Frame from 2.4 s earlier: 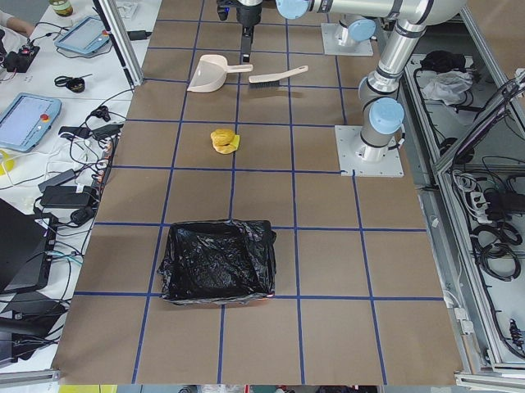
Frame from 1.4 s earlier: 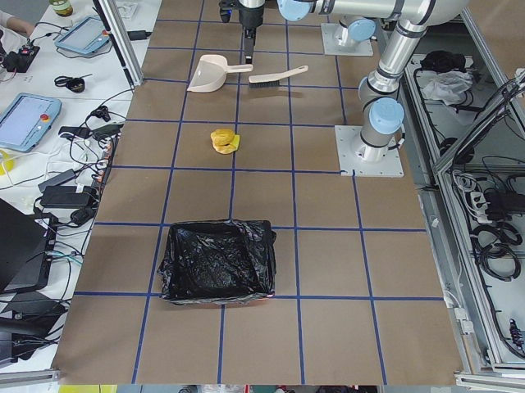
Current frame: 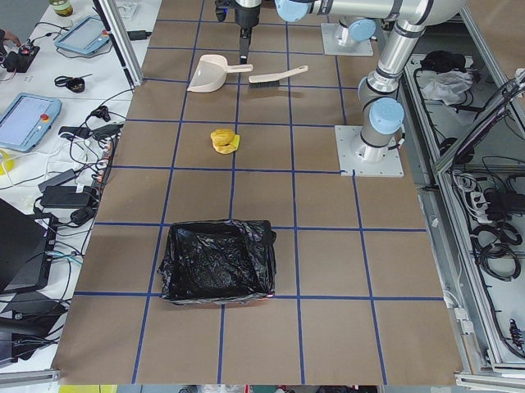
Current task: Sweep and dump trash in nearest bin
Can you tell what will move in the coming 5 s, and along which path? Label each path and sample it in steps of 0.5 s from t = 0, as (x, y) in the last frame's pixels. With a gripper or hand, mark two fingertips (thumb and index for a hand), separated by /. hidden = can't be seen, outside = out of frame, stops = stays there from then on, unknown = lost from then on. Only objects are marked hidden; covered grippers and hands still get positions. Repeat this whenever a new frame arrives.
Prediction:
beige dustpan: (213, 73) (213, 73) (213, 73) (213, 73) (213, 73) (213, 73) (213, 73) (214, 72) (210, 71) (192, 82) (175, 92)
robot's left gripper: (244, 63)/(246, 48) (232, 65)/(236, 50) (224, 64)/(227, 48) (225, 65)/(229, 50) (230, 68)/(234, 53) (236, 70)/(240, 56) (238, 74)/(243, 61) (241, 74)/(245, 65) (241, 70)/(243, 65) (223, 72)/(226, 68) (205, 93)/(210, 88)
robot's right gripper: outside outside outside outside outside outside outside outside (307, 1)/outside (313, 26)/(313, 13) (299, 57)/(298, 44)

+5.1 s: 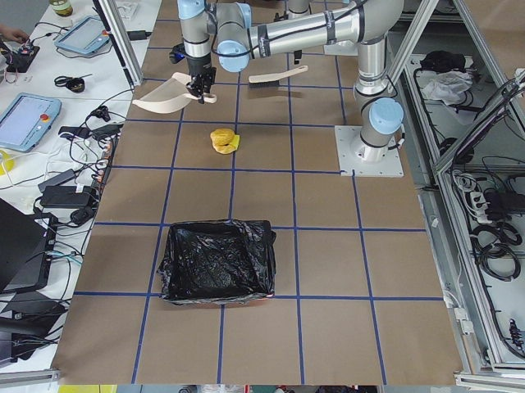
beige dustpan: (171, 95) (176, 130) (197, 150) (215, 165) (216, 168) (218, 172) (219, 174) stops
beige hand brush with black bristles: (273, 78) hidden hidden (273, 78) (273, 78) (273, 78) (270, 74) (264, 67) (259, 77) (255, 91) (254, 106)
robot's left gripper: (203, 100)/(208, 95) (204, 139)/(211, 134) (212, 170)/(222, 167) (220, 199)/(229, 197) (221, 205)/(231, 204) (215, 204)/(224, 204) stops
robot's right gripper: (296, 62)/(294, 49) (298, 70)/(293, 57) (298, 72)/(293, 60) (299, 74)/(294, 61) (299, 78)/(294, 66) (299, 79)/(294, 68) (297, 76)/(296, 72) (288, 72)/(289, 68) (278, 79)/(281, 76) (270, 103)/(273, 99) (273, 120)/(277, 116)

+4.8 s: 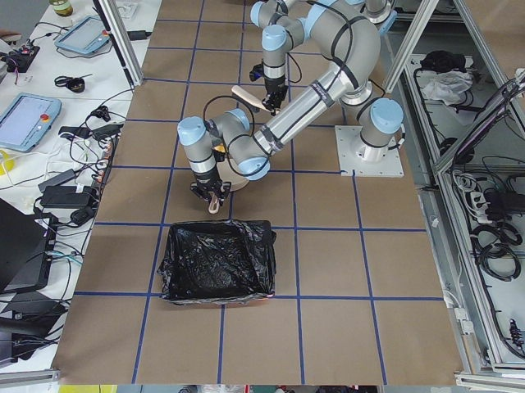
beige hand brush with black bristles: (253, 102) (257, 117) (261, 131) (261, 137) (261, 143) (260, 148) (259, 145) (259, 133) (247, 120) (239, 112) hidden
yellow sponge piece: hidden hidden hidden hidden (221, 160) (221, 167) (220, 173) stops
pale yellow curved slice: (223, 147) (223, 147) (223, 148) (222, 150) (221, 161) hidden hidden hidden hidden hidden hidden
robot's right gripper: (273, 115)/(277, 112) (273, 131)/(277, 128) (273, 141)/(277, 138) (275, 147)/(277, 143) (275, 148)/(276, 144) (281, 149)/(279, 146) (287, 147)/(285, 144) (284, 138)/(284, 135) (263, 128)/(265, 125) (261, 124)/(265, 121) (262, 136)/(267, 133)

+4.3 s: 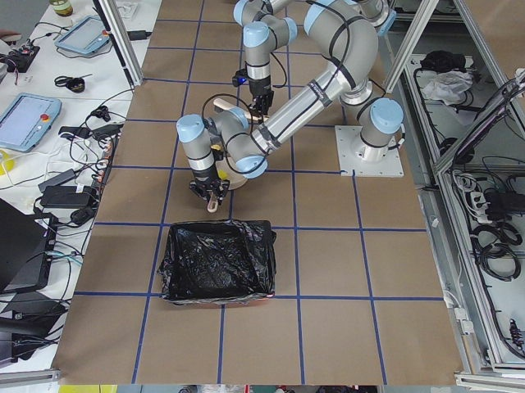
beige dustpan: (220, 174) (220, 174) (220, 174) (220, 174) (220, 175) (220, 175) (220, 175) (220, 174) (217, 171) (214, 167) (210, 180)
beige hand brush with black bristles: (239, 112) hidden hidden hidden hidden (249, 151) (244, 141) (239, 126) (252, 104) (266, 82) (272, 73)
orange-yellow bread roll: (212, 149) (212, 149) (212, 149) (212, 151) (216, 158) (219, 165) (220, 167) (220, 167) (219, 165) (218, 162) (212, 179)
pale yellow curved slice: hidden hidden hidden hidden hidden hidden hidden hidden hidden (194, 165) (192, 177)
robot's right gripper: (261, 124)/(264, 120) (261, 131)/(266, 128) (265, 141)/(270, 138) (270, 150)/(272, 146) (269, 154)/(270, 150) (269, 156)/(268, 153) (264, 148)/(264, 145) (254, 122)/(255, 119) (267, 89)/(267, 85) (290, 74)/(290, 71) (298, 72)/(297, 68)

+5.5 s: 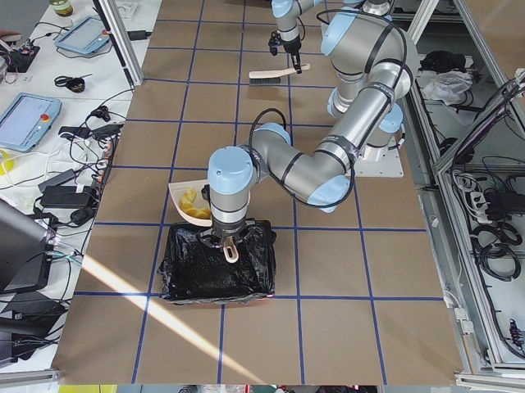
beige dustpan: (205, 206) (199, 242) (192, 267) (185, 272) (182, 271) (178, 267) (173, 254) (167, 239) (155, 179) (143, 120) (158, 99)
orange-yellow bread roll: (201, 213) (193, 250) (185, 276) (180, 278) hidden hidden hidden (208, 241) stops
pale yellow curved slice: (189, 201) (181, 237) (174, 262) (169, 265) hidden hidden hidden (215, 264) stops
robot's left gripper: (223, 254)/(235, 251) (221, 295)/(234, 291) (210, 319)/(223, 315) (198, 320)/(211, 317) (186, 317)/(199, 317) (177, 314)/(191, 315) (160, 299)/(175, 303) (144, 259)/(158, 264) (145, 187)/(158, 189) (161, 142)/(172, 141) (186, 106)/(191, 101)
robot's right gripper: (298, 73)/(298, 70) (298, 74)/(298, 70) (297, 75)/(298, 71) (297, 77)/(297, 73) (296, 78)/(296, 74) (294, 80)/(294, 73) (291, 80)/(291, 69) (278, 68)/(277, 56) (273, 29)/(272, 16) (267, 1)/outside outside

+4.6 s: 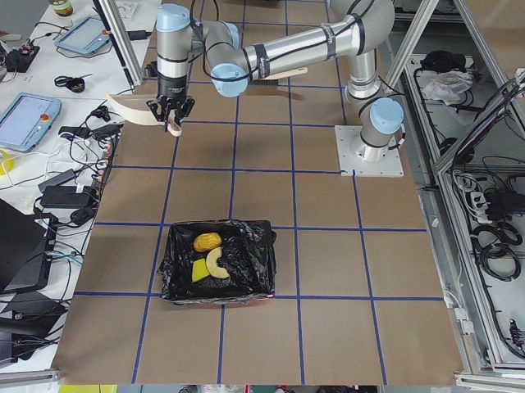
beige dustpan: (141, 111) (161, 97) (181, 82) (198, 71) (205, 73) (212, 74) stops
human hand: (13, 39)/(21, 35) (10, 43)/(18, 41) (8, 46)/(14, 46) (6, 48)/(11, 50) stops
robot's left gripper: (164, 136)/(174, 134) (189, 102)/(195, 97) (216, 80)/(219, 75) (232, 74)/(234, 68) (239, 72)/(241, 67) (242, 74)/(243, 69) (242, 75)/(243, 69) (242, 75)/(243, 70) (243, 74)/(244, 69) (244, 73)/(245, 66) (241, 69)/(242, 54)

